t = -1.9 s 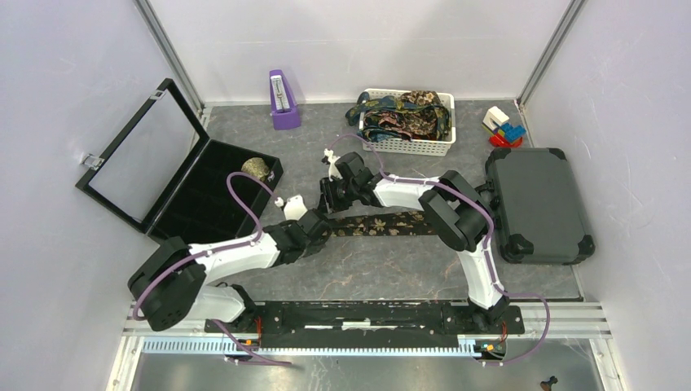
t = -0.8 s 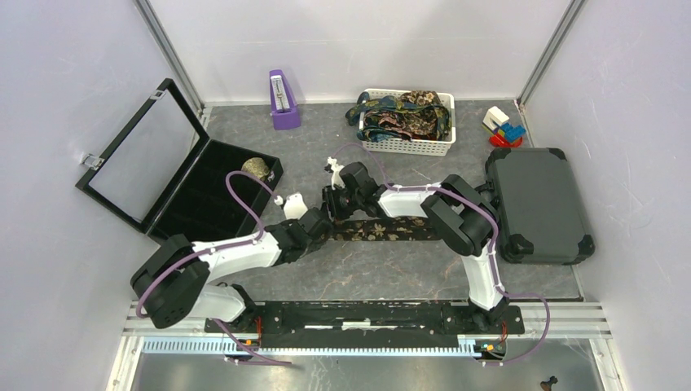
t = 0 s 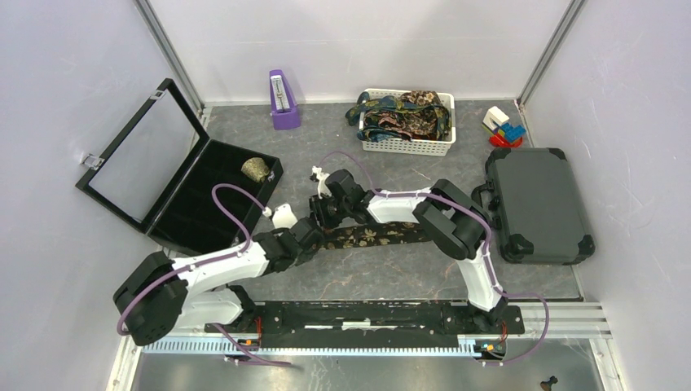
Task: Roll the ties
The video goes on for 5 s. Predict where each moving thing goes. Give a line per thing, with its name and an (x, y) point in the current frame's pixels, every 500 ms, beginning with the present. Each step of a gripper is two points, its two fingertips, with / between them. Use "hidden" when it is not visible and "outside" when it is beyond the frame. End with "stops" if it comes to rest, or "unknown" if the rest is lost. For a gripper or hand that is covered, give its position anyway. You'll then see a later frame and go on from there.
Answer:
robot's left gripper: (308, 250)/(308, 250) (309, 250)/(309, 250) (310, 249)/(310, 249) (302, 250)/(307, 247) (279, 253)/(302, 243) (274, 241)/(298, 233) (281, 236)/(304, 229) (290, 235)/(308, 228) (296, 236)/(310, 230) (301, 236)/(314, 230) (304, 234)/(316, 229)
robot's right gripper: (307, 232)/(312, 230) (306, 223)/(315, 220) (315, 217)/(326, 214) (311, 225)/(322, 221) (307, 228)/(318, 225) (310, 233)/(318, 231) (316, 233)/(324, 231) stops

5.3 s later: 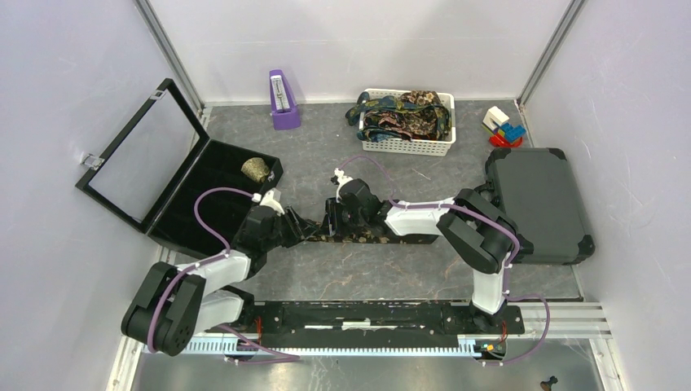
dark tie with gold floral pattern: (367, 232) (367, 233) (362, 234) (356, 236) (351, 238) (346, 239) stops
robot's left gripper: (309, 231)/(317, 228) (310, 232)/(314, 230) (299, 236)/(305, 233) (294, 239)/(300, 236) (291, 240)/(297, 238) (285, 242)/(292, 240) (284, 241)/(291, 239) (280, 241)/(287, 240) (279, 240)/(286, 239) (285, 237)/(292, 237) (293, 237)/(299, 238)
robot's right gripper: (320, 232)/(327, 231) (321, 233)/(330, 231) (320, 223)/(329, 220) (317, 225)/(324, 223) (314, 230)/(320, 228) (309, 239)/(313, 238) (299, 245)/(302, 245) (314, 245)/(317, 244) (355, 234)/(358, 233) (374, 232)/(377, 231) (380, 229)/(384, 228)

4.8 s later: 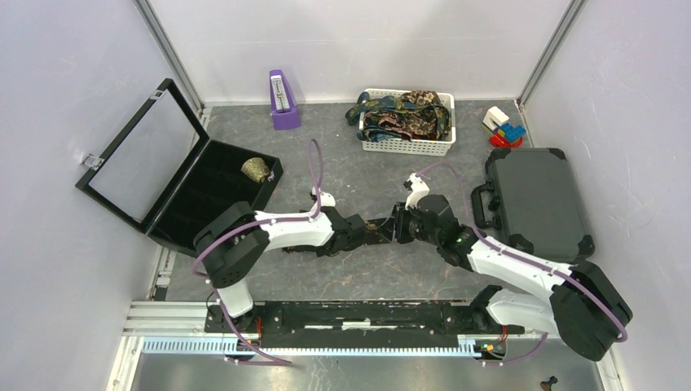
robot's left gripper: (290, 237)/(297, 238) (295, 237)/(301, 239) (296, 238)/(304, 240) (297, 238)/(309, 241) (304, 236)/(322, 239) (311, 231)/(331, 233) (303, 219)/(332, 219) (268, 234)/(297, 226) (269, 236)/(297, 227) stops
robot's right gripper: (378, 229)/(381, 229) (381, 229)/(385, 229) (382, 230)/(385, 229) (382, 231)/(386, 230) (382, 230)/(386, 229) (380, 225)/(384, 225) (373, 223)/(378, 222) (327, 228)/(340, 225) (311, 232)/(323, 230) stops

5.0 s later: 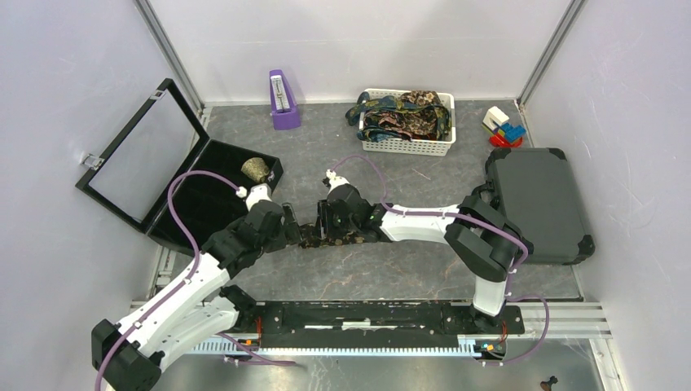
robot's left gripper: (273, 238)/(300, 230) (282, 241)/(308, 234) (288, 233)/(312, 227) (291, 230)/(313, 223) (293, 231)/(314, 224) (292, 228)/(313, 221) (294, 226)/(313, 219) (299, 226)/(315, 220) (305, 226)/(318, 221) (310, 224)/(316, 222) (306, 227)/(312, 224)
robot's right gripper: (315, 231)/(322, 230) (323, 231)/(329, 230) (324, 229)/(332, 228) (320, 223)/(330, 222) (319, 221)/(328, 220) (322, 218)/(330, 217) stops

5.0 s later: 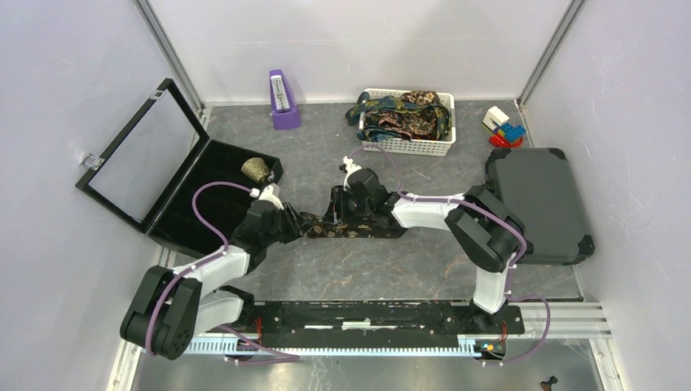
dark tie with gold floral pattern: (353, 227) (349, 232) (344, 238) (341, 240) (340, 242) (339, 243) (340, 242) (341, 241) stops
robot's left gripper: (306, 227)/(312, 224) (304, 233)/(311, 231) (297, 240)/(305, 238) (294, 241)/(303, 239) (293, 241)/(301, 239) (290, 241)/(299, 239) (289, 239)/(298, 237) (287, 238)/(296, 237) (288, 235)/(297, 235) (291, 233)/(301, 233) (293, 231)/(302, 231)
robot's right gripper: (325, 218)/(335, 217) (327, 224)/(334, 222) (324, 232)/(330, 231) (337, 231)/(342, 230) (337, 235)/(343, 234) (321, 235)/(326, 233) (306, 242)/(310, 241) (309, 242)/(313, 241) (349, 231)/(353, 230) (357, 234)/(361, 233) (358, 233)/(362, 232)

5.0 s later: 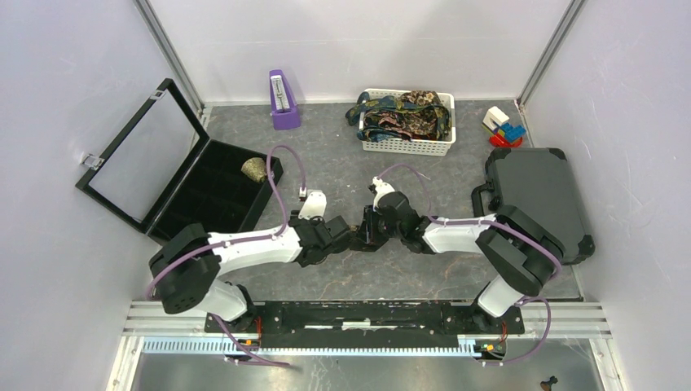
robot's left gripper: (293, 231)/(302, 232) (295, 229)/(304, 230) (300, 229)/(308, 230) (305, 229)/(312, 231) (307, 229)/(322, 233) (314, 227)/(337, 231) (315, 218)/(344, 221) (281, 219)/(311, 216) (282, 225)/(307, 217) stops
robot's right gripper: (358, 233)/(362, 233) (368, 221)/(372, 220) (378, 220)/(382, 220) (381, 219)/(386, 219) (382, 220)/(387, 219) (382, 218)/(386, 217) (378, 213)/(383, 212) (350, 217)/(362, 214) (330, 218)/(345, 215) stops

